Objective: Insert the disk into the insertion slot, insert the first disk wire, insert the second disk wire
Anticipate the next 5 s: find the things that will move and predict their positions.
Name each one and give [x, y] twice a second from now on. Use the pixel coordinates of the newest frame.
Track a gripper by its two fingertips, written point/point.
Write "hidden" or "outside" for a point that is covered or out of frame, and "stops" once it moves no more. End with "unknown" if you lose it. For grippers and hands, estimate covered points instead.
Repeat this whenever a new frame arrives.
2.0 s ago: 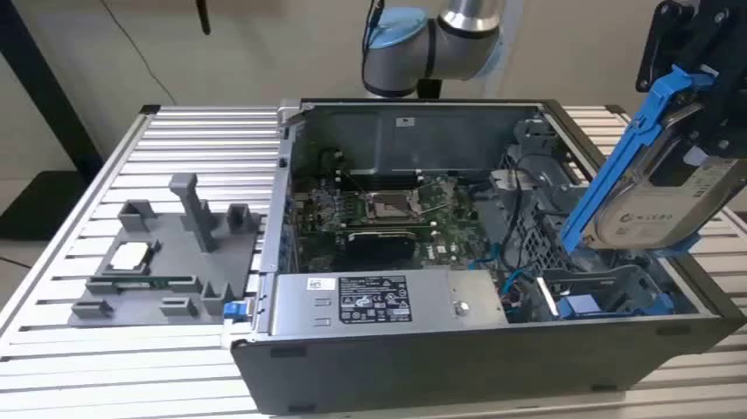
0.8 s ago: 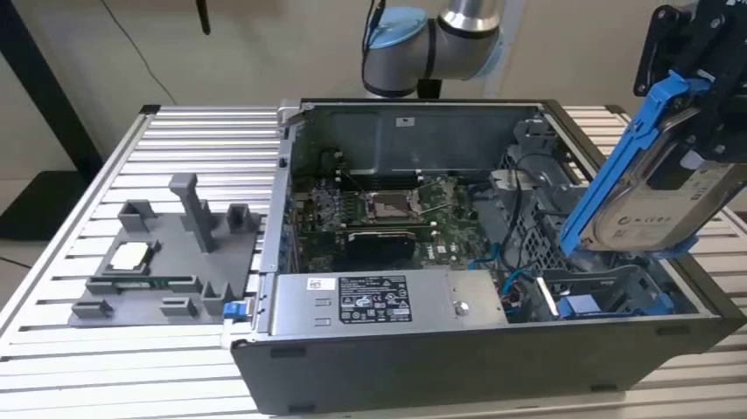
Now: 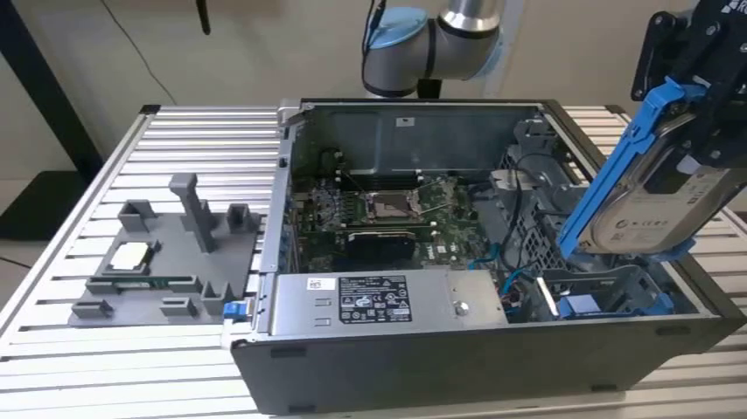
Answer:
hard disk in blue caddy: [676, 180] [674, 184] [672, 187] [670, 190] [668, 192] [666, 196] [664, 200] [663, 202] [661, 204] stops
gripper: [639, 169]/[657, 188] [637, 171]/[655, 191] [635, 174]/[653, 193] [633, 177]/[651, 196] [632, 179]/[650, 199] [631, 182]/[648, 202] [629, 187]/[646, 207] [626, 192]/[643, 211] [626, 192]/[643, 212] stops

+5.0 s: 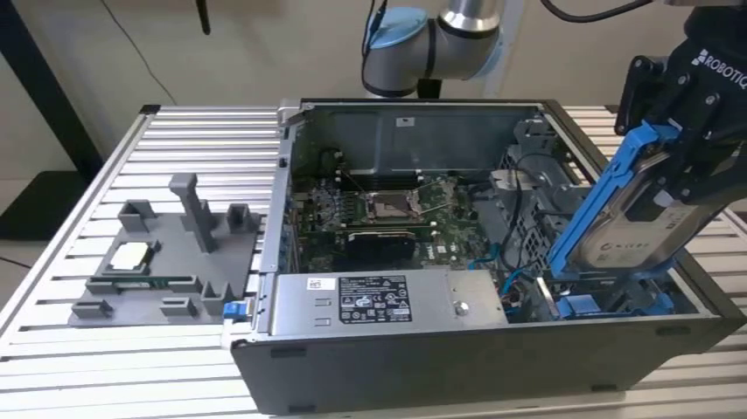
hard disk in blue caddy: [658, 207] [657, 208] [655, 209] [654, 209] [652, 210] [649, 212] [647, 214] [648, 216] [647, 223] [645, 230] [642, 233]
gripper: [622, 196]/[638, 215] [620, 197]/[636, 217] [619, 199]/[634, 218] [618, 199]/[633, 218] [616, 200]/[631, 220] [613, 202]/[628, 221] [611, 203]/[625, 223] [614, 206]/[628, 225] [617, 213]/[631, 233] [616, 219]/[630, 239] [614, 223]/[628, 243]

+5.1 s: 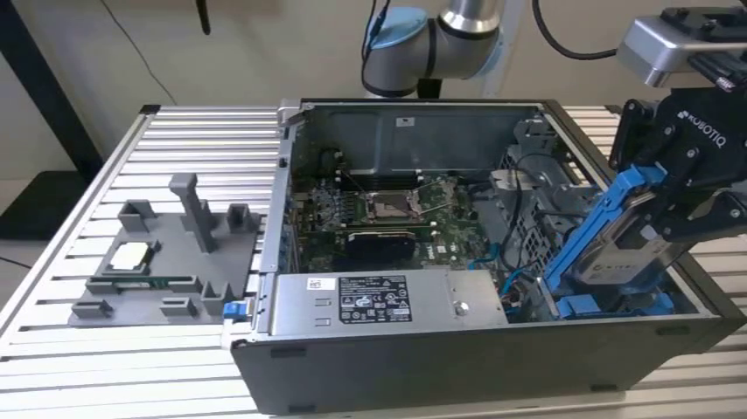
hard disk in blue caddy: [642, 234] [638, 240] [629, 251] [614, 267] [599, 284] [584, 300] [568, 317] stops
gripper: [613, 224]/[627, 244] [609, 231]/[622, 251] [605, 237]/[617, 257] [601, 242]/[613, 262] [599, 244]/[612, 264] [598, 240]/[615, 267] [605, 227]/[622, 254] [599, 221]/[616, 247] [594, 215]/[610, 240] [592, 213]/[608, 238] [588, 209]/[604, 234]

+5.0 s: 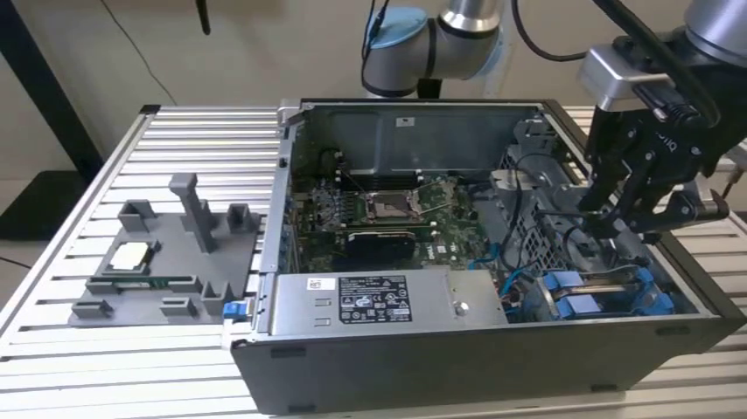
gripper: [588, 209]/[604, 234] [587, 210]/[602, 234] [591, 218]/[596, 226] [591, 219]/[596, 226] [591, 219]/[596, 226] [593, 221]/[598, 229] [596, 225]/[601, 233] [600, 229]/[606, 237] [605, 232]/[611, 240] stops

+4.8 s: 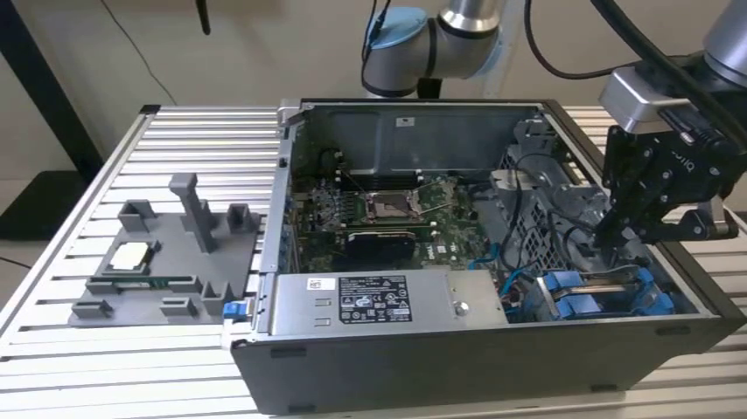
gripper: [606, 234]/[611, 242] [608, 239]/[614, 247] [609, 246]/[614, 255] [611, 253]/[616, 261] [611, 257]/[616, 265] [612, 259]/[617, 267] [616, 260]/[621, 269] stops

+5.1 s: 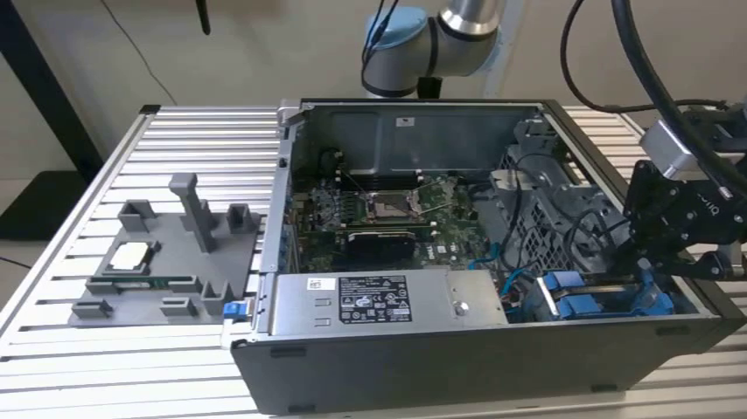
gripper: [622, 261]/[626, 269] [621, 262]/[625, 270] [621, 262]/[626, 271] [622, 263]/[626, 271] [622, 264]/[627, 272] [623, 265]/[627, 273] [620, 269]/[624, 278] [618, 265]/[625, 280] [625, 254]/[634, 269] [633, 243]/[642, 258] [636, 237]/[645, 253]

